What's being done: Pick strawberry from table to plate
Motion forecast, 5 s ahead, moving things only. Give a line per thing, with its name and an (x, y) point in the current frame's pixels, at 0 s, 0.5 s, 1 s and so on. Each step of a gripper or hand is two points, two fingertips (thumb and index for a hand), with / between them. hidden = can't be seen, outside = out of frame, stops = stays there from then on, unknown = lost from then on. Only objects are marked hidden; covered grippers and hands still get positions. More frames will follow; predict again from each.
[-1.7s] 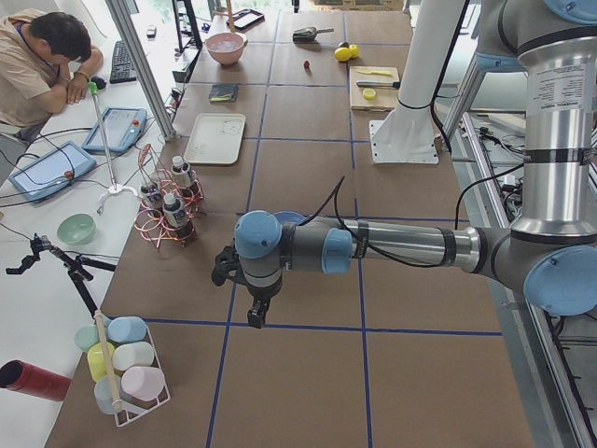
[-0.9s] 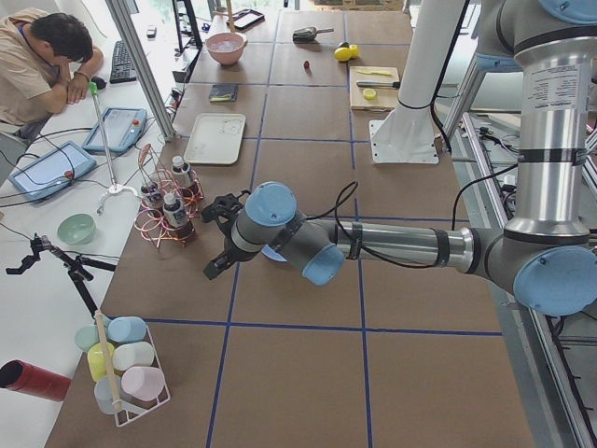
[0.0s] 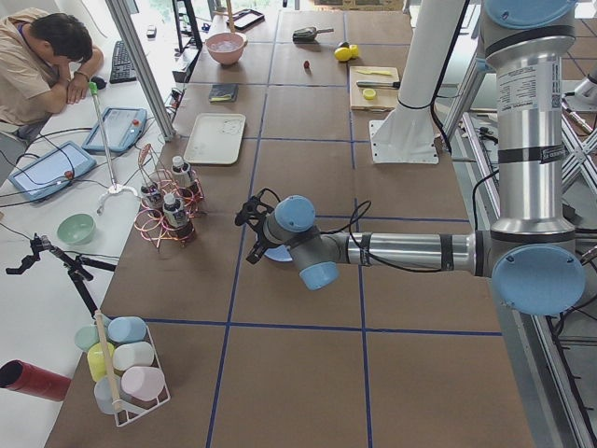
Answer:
blue plate: (284, 236) (284, 236) (287, 226) (289, 211) (280, 172) (284, 145) (301, 137) stops
left gripper: (249, 262)/(253, 258) (278, 273)/(280, 265) (287, 265)/(288, 256) (291, 248)/(291, 240) (281, 198)/(282, 192) (285, 164)/(286, 159) (295, 155)/(296, 151) (275, 160)/(277, 156) (256, 165)/(257, 161) (254, 230)/(257, 225) (253, 294)/(256, 289)
right gripper: (297, 10)/(298, 7) (297, 10)/(298, 7) (297, 10)/(298, 7) (297, 10)/(298, 7) (297, 10)/(298, 7) (297, 10)/(298, 7) (297, 10)/(298, 7) (297, 10)/(298, 7) (297, 10)/(298, 7) (292, 17)/(293, 14) (286, 24)/(288, 21)

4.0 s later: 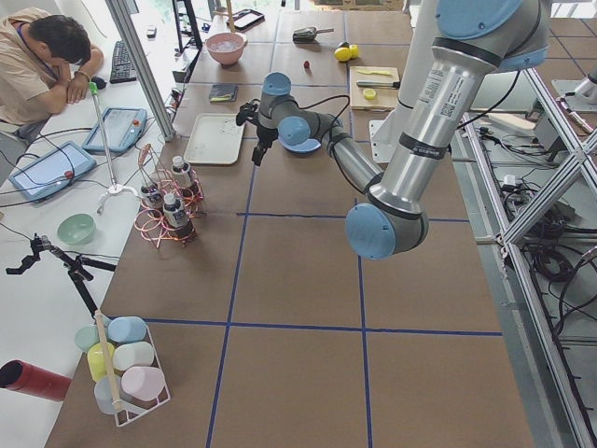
red strawberry: (306, 64) (306, 64) (306, 64) (306, 64) (306, 64) (305, 64) (305, 64) (300, 75) (291, 99) (295, 124) (300, 135)
left gripper: (256, 165)/(257, 161) (254, 230)/(257, 225) (253, 294)/(256, 289) (252, 331)/(256, 325) (253, 329)/(256, 324) (252, 329)/(256, 323) (252, 328)/(256, 323) (251, 327)/(255, 322) (249, 324)/(252, 319) stops
right gripper: (297, 10)/(298, 7) (292, 17)/(293, 14) (286, 24)/(288, 21) (288, 38)/(290, 34) (299, 62)/(301, 57) (301, 63)/(302, 59) (302, 65)/(303, 61) (298, 76)/(300, 73) (289, 100)/(292, 97) (293, 125)/(296, 122) (293, 133)/(296, 130)
human hand on the left: (62, 63)/(67, 58) (61, 62)/(67, 56) (61, 61)/(66, 55) (59, 53)/(63, 45) (56, 35)/(55, 23) stops

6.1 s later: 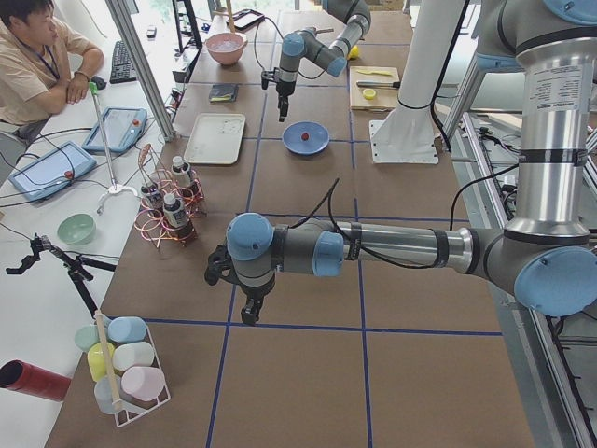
right gripper: (281, 122)/(283, 118) (271, 70)/(272, 66) (260, 19)/(262, 15) (274, 12)/(276, 9) (286, 10)/(288, 7) (297, 12)/(298, 9) (302, 12)/(303, 9) stops

